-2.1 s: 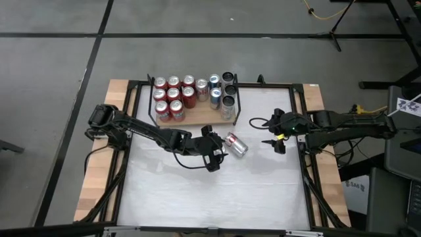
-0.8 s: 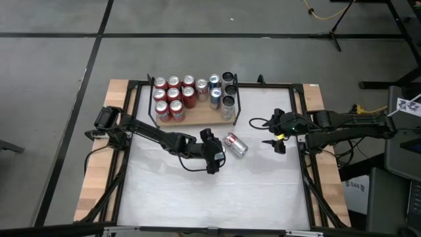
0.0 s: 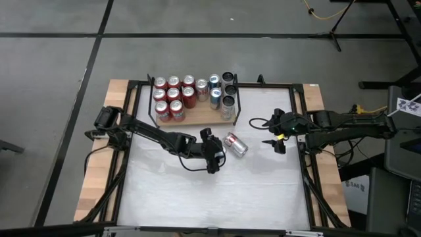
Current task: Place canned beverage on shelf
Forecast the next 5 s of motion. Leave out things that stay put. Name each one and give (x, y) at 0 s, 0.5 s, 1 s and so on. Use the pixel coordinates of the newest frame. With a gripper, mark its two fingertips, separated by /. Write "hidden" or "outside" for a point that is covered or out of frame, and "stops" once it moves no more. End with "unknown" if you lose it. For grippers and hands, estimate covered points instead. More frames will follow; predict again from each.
slim blue and silver can: (218, 157) (218, 145) (216, 129) (215, 113) (215, 109) stops
robot's left gripper: (222, 144)/(225, 155) (222, 137)/(224, 146) (218, 112)/(220, 121) (215, 101)/(218, 109) (216, 99)/(219, 107) (216, 97)/(220, 108) (216, 97)/(220, 108) (217, 95)/(220, 106) (209, 92)/(213, 103) (197, 96)/(200, 108) (195, 106)/(197, 118)
robot's right gripper: (262, 141)/(262, 127) (262, 141)/(262, 127) (262, 141)/(262, 127) (262, 141)/(262, 127) (262, 141)/(262, 127) (262, 141)/(262, 127) (262, 141)/(262, 127) (262, 141)/(262, 127) (257, 141)/(258, 128) (243, 140)/(248, 129) (236, 147)/(243, 136)

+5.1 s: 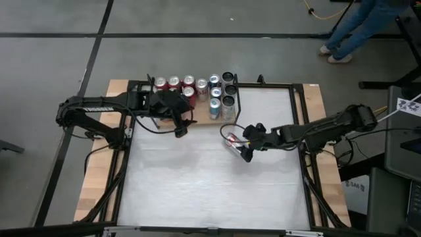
silver Diet Coke can: (236, 145) (236, 145) (236, 145) (236, 145) (235, 146) (232, 148) (225, 151) (219, 151) (215, 151) stops
robot's left gripper: (194, 109)/(197, 121) (196, 118)/(197, 131) (196, 122)/(197, 135) (193, 123)/(194, 136) (189, 125)/(191, 137) (187, 134)/(190, 145) (195, 144)/(197, 154) (193, 145)/(198, 152) (195, 146)/(200, 152) stops
robot's right gripper: (236, 147)/(243, 137) (235, 150)/(243, 139) (234, 152)/(241, 142) (234, 154)/(241, 143) (234, 153)/(241, 144) (232, 156)/(237, 147) (225, 159)/(230, 149) (220, 158)/(224, 148) (218, 158)/(220, 147) stops

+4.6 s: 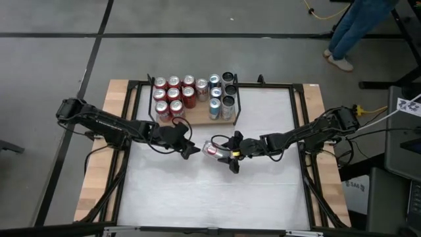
silver Diet Coke can: (215, 151) (214, 150) (213, 148) (212, 146) (211, 143) (211, 142) (211, 141) (212, 140) (210, 142) (208, 147) (200, 151)
robot's left gripper: (196, 144)/(201, 150) (195, 144)/(202, 151) (198, 143)/(205, 149) (201, 141)/(207, 147) (201, 138)/(207, 143) (202, 139)/(209, 144) (205, 139)/(211, 143) (206, 138)/(211, 142) (206, 138)/(210, 143) (204, 142)/(207, 151) (195, 145)/(194, 156)
robot's right gripper: (218, 158)/(220, 147) (218, 158)/(220, 147) (214, 158)/(216, 145) (213, 154)/(215, 141) (212, 152)/(214, 139) (212, 150)/(214, 137) (212, 151)/(215, 138) (212, 151)/(215, 138) (212, 155)/(215, 138) (219, 153)/(222, 137) (222, 153)/(224, 137)

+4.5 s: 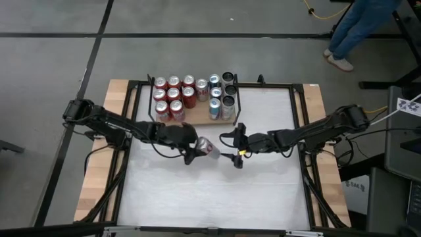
silver Diet Coke can: (208, 147) (200, 151) (193, 154) (187, 157) (187, 156) (187, 153) (187, 149) stops
robot's left gripper: (204, 142)/(207, 151) (195, 145)/(194, 156) (192, 147)/(187, 158) (191, 150)/(184, 161) (191, 150)/(183, 162) (191, 150)/(183, 162) (191, 144)/(185, 156) (191, 143)/(185, 156) (191, 143)/(185, 156) (190, 141)/(186, 158) (188, 142)/(191, 157)

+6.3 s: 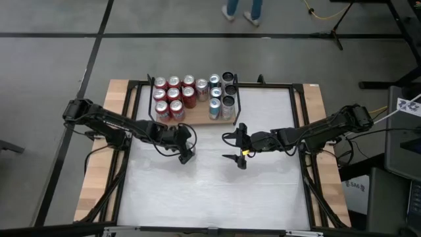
silver Diet Coke can: (188, 149) (189, 150) (191, 154) (193, 155) (196, 144) (198, 127) (197, 113) stops
robot's left gripper: (188, 142)/(195, 154) (188, 145)/(193, 155) (193, 149)/(195, 160) (196, 151)/(195, 163) (198, 140)/(197, 151) (202, 123)/(202, 134) (199, 106)/(199, 117) (199, 103)/(198, 113) stops

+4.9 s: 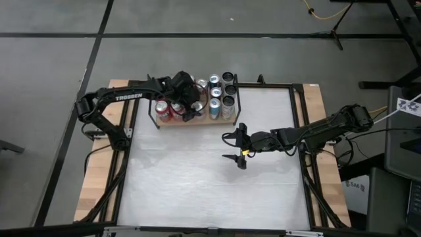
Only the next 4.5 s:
robot's left gripper: (200, 103)/(201, 114) (200, 102)/(201, 113) (200, 101)/(202, 114) (199, 98)/(201, 111) (198, 107)/(201, 119) (192, 124)/(196, 130) (195, 125)/(196, 125) (198, 119)/(198, 119) (198, 114)/(198, 114) (199, 111)/(199, 111)
robot's right gripper: (222, 155)/(224, 138) (222, 155)/(224, 139) (222, 155)/(224, 139) (222, 155)/(224, 139) (222, 155)/(224, 139) (222, 155)/(224, 139) (222, 155)/(224, 139) (222, 155)/(224, 139) (229, 147)/(232, 130) (243, 141)/(246, 124)

